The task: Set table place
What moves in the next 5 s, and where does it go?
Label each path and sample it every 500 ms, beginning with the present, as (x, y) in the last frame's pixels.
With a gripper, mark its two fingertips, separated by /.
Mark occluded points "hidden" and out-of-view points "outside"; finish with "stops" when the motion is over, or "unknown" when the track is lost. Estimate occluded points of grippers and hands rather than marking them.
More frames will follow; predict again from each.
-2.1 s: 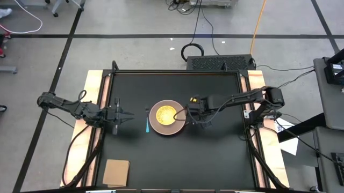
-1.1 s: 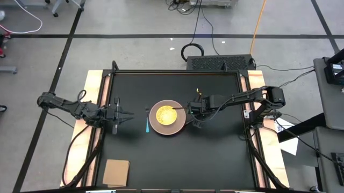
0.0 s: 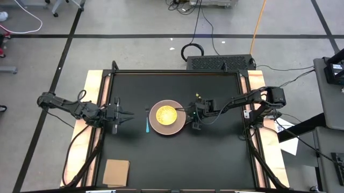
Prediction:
metal spoon with dark handle: (197, 117) hidden hidden hidden (206, 125) stops
left gripper: (134, 114)/(134, 118) (134, 114)/(134, 118) (134, 114)/(134, 118) (134, 113)/(134, 118) (134, 113)/(134, 117) (132, 106)/(132, 110) (129, 98)/(130, 102) (127, 93)/(129, 96) (128, 95)/(130, 98) stops
right gripper: (196, 116)/(197, 118) (197, 117)/(198, 120) (198, 119)/(199, 122) (201, 121)/(203, 123) (204, 123)/(206, 124) stops

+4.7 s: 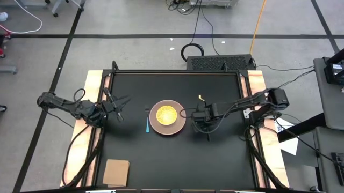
metal spoon with dark handle: (207, 125) (206, 125) (205, 124) (204, 124) (205, 123) (205, 122) (197, 114) (189, 107) (184, 104) (180, 103) (176, 102)
right gripper: (202, 122)/(210, 124) (202, 122)/(208, 123) (203, 122)/(206, 123) (203, 122)/(205, 122) (203, 122)/(205, 121) (203, 121)/(205, 120) (195, 114)/(197, 112) (188, 108)/(189, 106) (183, 106)/(183, 104) (179, 105)/(179, 103) (176, 104)/(174, 103)

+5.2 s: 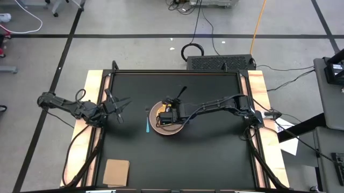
metal spoon with dark handle: (175, 102) (171, 103) (171, 105) (171, 106) (171, 107) stops
right gripper: (175, 104)/(173, 103) (172, 105)/(169, 104) (171, 107)/(169, 106) (172, 108)/(170, 107) stops

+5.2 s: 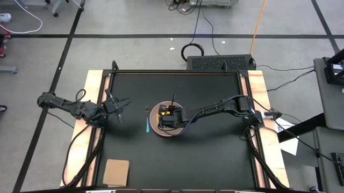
left gripper: (131, 98)/(132, 101) (131, 98)/(132, 101) (131, 98)/(132, 101) (131, 98)/(132, 101) (130, 96)/(132, 99) (129, 94)/(130, 98) (129, 95)/(130, 99) (130, 98)/(131, 102) (131, 102)/(132, 106) (135, 108)/(136, 112) (136, 113)/(136, 116)
right gripper: (172, 110)/(169, 110) (173, 110)/(168, 110) (173, 110)/(168, 109) (175, 110)/(169, 109) (176, 107)/(172, 103) (183, 103)/(182, 100) (193, 100)/(193, 98) (203, 98)/(203, 96) (207, 98)/(207, 97) (206, 104)/(206, 102) (204, 108)/(204, 107)

